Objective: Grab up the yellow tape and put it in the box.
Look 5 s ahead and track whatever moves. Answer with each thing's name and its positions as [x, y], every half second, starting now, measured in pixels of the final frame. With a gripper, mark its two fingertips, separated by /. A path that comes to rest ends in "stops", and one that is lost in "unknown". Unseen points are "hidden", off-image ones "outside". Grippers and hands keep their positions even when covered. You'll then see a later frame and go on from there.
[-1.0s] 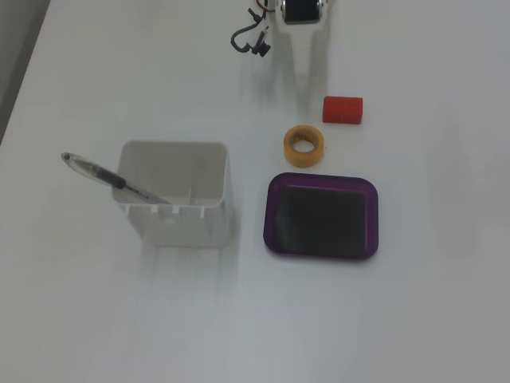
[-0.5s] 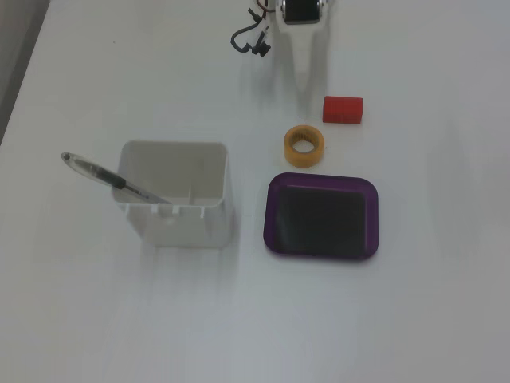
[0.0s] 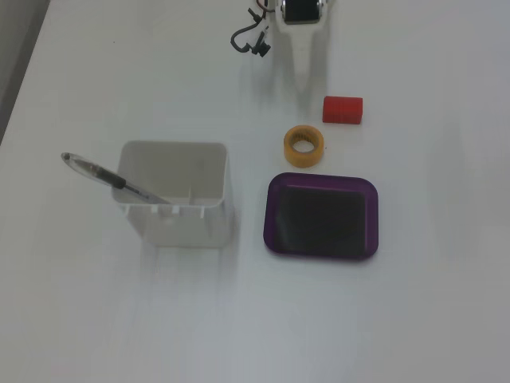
yellow tape roll: [304, 146] [304, 146] [304, 146] [304, 146] [315, 148] [330, 169] [321, 198] [310, 203] [298, 208] stops
gripper: [297, 93]/[298, 94] [298, 80]/[298, 81] [297, 87]/[298, 89] [297, 116]/[302, 127] [297, 129]/[297, 130] [344, 144]/[344, 144] [299, 186]/[299, 186] [294, 187]/[294, 187] [294, 174]/[295, 186] [311, 68]/[314, 75] [288, 54]/[289, 60]

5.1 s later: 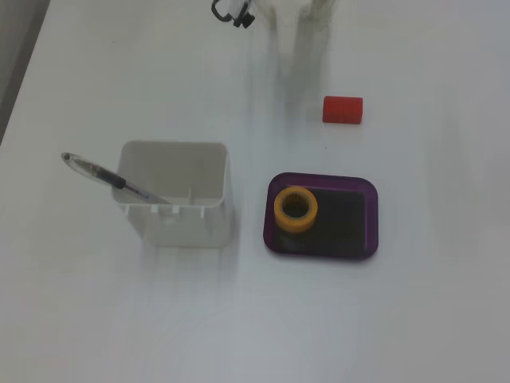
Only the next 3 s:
gripper: [285, 63]/[285, 68] [280, 92]/[279, 95] [281, 88]/[281, 89] stops

